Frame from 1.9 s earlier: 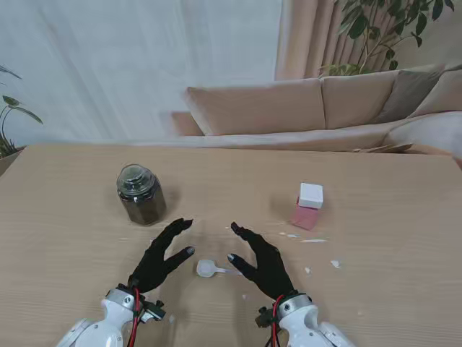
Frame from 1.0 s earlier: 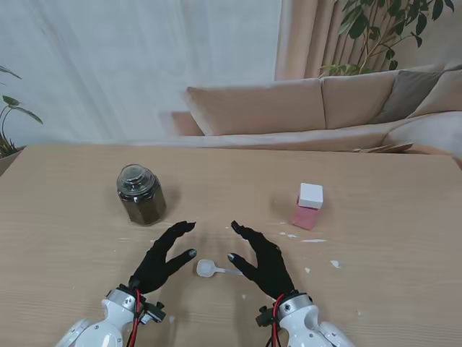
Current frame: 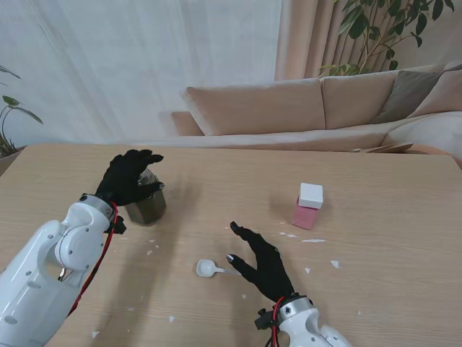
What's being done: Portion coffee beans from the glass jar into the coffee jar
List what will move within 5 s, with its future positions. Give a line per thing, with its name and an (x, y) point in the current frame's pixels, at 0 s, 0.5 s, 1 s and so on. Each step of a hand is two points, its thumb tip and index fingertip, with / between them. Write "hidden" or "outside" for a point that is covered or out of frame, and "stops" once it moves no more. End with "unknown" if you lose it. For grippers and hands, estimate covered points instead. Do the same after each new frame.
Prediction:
glass jar of coffee beans: (142, 198) (142, 198) (142, 198) (154, 205) (178, 210) (196, 213) (201, 212) (200, 212) stops
clear glass lid: (135, 179) (135, 179) (136, 179) (149, 185) (175, 191) (194, 193) (200, 192) (199, 193) stops
left black-gloved robot hand: (163, 185)/(162, 157) (148, 181)/(148, 160) (147, 181)/(147, 163) (160, 188)/(160, 171) (185, 194)/(186, 176) (204, 197)/(205, 179) (209, 199)/(213, 178) (202, 200)/(211, 177) (199, 200)/(211, 181) stops

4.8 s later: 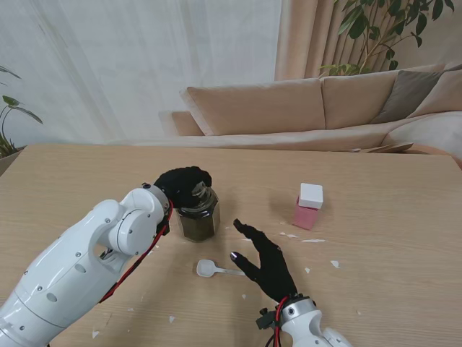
clear glass lid: (196, 194) (195, 191) (194, 189) (187, 184) (158, 177) (132, 189) (127, 203) (124, 213) stops
left black-gloved robot hand: (199, 200)/(210, 183) (198, 198)/(209, 181) (198, 196)/(208, 179) (191, 192)/(201, 174) (164, 185)/(171, 165) (138, 196)/(143, 177) (134, 209)/(137, 191) (131, 219)/(134, 200) (135, 218)/(135, 196) (144, 211)/(138, 187) (149, 223)/(148, 194)

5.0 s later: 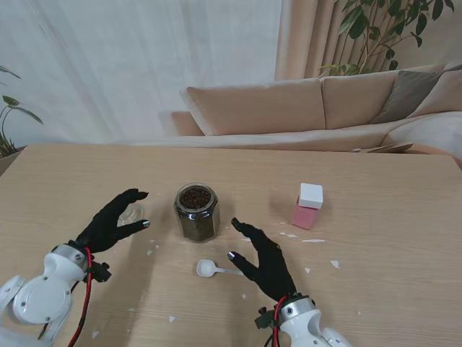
pink square jar: (306, 213) (306, 213) (306, 213) (306, 213) (306, 213) (306, 215) (301, 214) (288, 209) (239, 219) (204, 238) (186, 244)
white square cap: (311, 195) (311, 195) (311, 195) (311, 195) (311, 196) (310, 199) (306, 198) (295, 194) (249, 203) (217, 222) (200, 228)
left black-gloved robot hand: (149, 223)/(148, 194) (155, 245)/(156, 213) (161, 262)/(164, 229) (164, 267)/(167, 233) (164, 268)/(167, 234) (163, 269)/(166, 234) (162, 268)/(165, 233) (160, 266)/(164, 231) (164, 265)/(169, 229) (174, 268)/(176, 219) (178, 266)/(174, 218)
right black-gloved robot hand: (229, 254)/(233, 219) (263, 236)/(264, 203) (295, 216)/(291, 186) (303, 203)/(298, 176) (301, 210)/(295, 179) (304, 215)/(295, 186) (302, 211)/(292, 188) (291, 207)/(279, 183) (245, 217)/(228, 191) (213, 236)/(192, 210) (196, 244)/(174, 217)

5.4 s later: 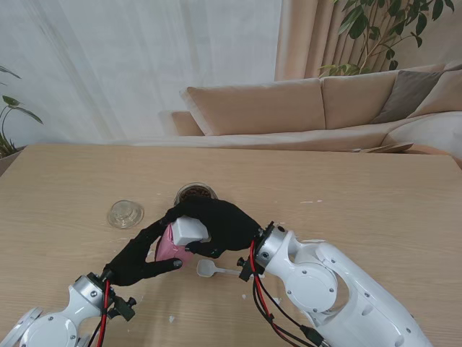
right black-gloved robot hand: (186, 248)/(163, 220) (182, 249)/(157, 215) (179, 254)/(158, 201) (185, 250)/(171, 201) (185, 246)/(168, 210) (192, 243)/(162, 217) (188, 250)/(164, 204) (183, 237)/(183, 188) (178, 245)/(179, 203) (182, 245)/(173, 204) (184, 245)/(177, 196)

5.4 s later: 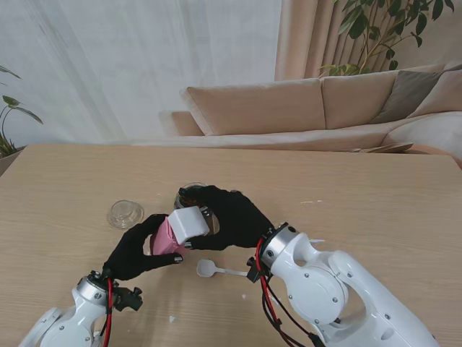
right black-gloved robot hand: (186, 244)/(180, 191) (175, 236)/(184, 199) (176, 238)/(174, 208) (186, 240)/(163, 210) (184, 251)/(163, 200) (193, 249)/(175, 202) (205, 234)/(163, 214) (196, 250)/(171, 199) (186, 240)/(189, 191) (187, 239)/(180, 201) (204, 234)/(162, 209)

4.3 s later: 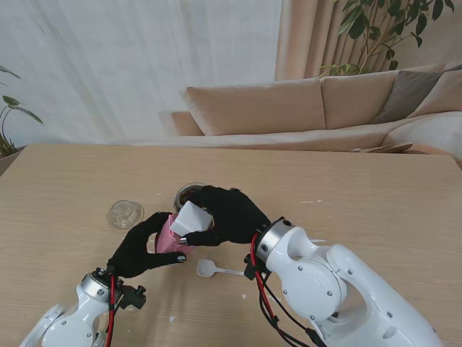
white square cap: (191, 222) (191, 224) (190, 223) (190, 222) (192, 221) (194, 221) (203, 218) (260, 225) (325, 238) (346, 247) (348, 253)
right black-gloved robot hand: (180, 240)/(186, 197) (198, 236)/(168, 206) (196, 246)/(167, 198) (185, 246)/(182, 195) (188, 242)/(181, 200) (196, 240)/(176, 203) (202, 237)/(183, 199) (257, 245)/(244, 207) (322, 255)/(315, 221) (343, 262)/(342, 233) (346, 268)/(342, 239)

